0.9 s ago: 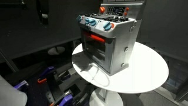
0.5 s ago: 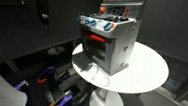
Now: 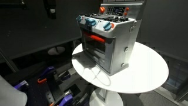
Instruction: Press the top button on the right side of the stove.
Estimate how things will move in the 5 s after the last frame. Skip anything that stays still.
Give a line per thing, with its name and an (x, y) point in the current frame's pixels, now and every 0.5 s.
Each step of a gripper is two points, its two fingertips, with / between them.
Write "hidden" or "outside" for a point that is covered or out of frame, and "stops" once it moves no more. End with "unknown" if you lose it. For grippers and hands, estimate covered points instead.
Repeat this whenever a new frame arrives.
black robot gripper: (49, 17)/(54, 19) (65, 7)/(70, 7) (84, 3)/(89, 2) (101, 5)/(107, 4) (109, 5)/(115, 5) (110, 5)/(116, 5) (116, 8)/(123, 9) (122, 10)/(129, 12) (124, 11)/(131, 14) stops

